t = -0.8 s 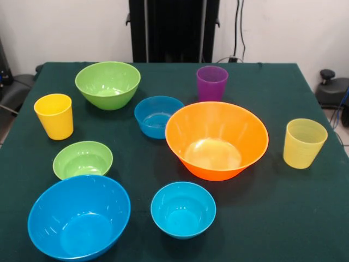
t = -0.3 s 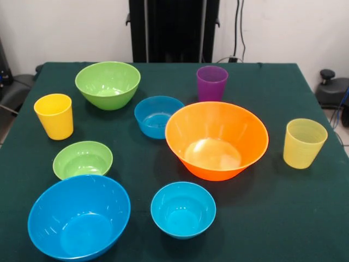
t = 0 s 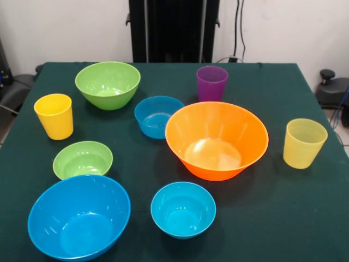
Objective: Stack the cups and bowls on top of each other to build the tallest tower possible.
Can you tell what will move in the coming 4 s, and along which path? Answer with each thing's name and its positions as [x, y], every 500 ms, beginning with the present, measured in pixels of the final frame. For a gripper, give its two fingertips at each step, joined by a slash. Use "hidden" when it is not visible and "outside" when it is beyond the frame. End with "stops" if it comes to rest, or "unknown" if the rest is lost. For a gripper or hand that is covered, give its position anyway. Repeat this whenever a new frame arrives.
gripper: outside [156, 42]/[137, 38] [170, 59]/[151, 55] [154, 41]/[134, 37] outside outside outside outside outside

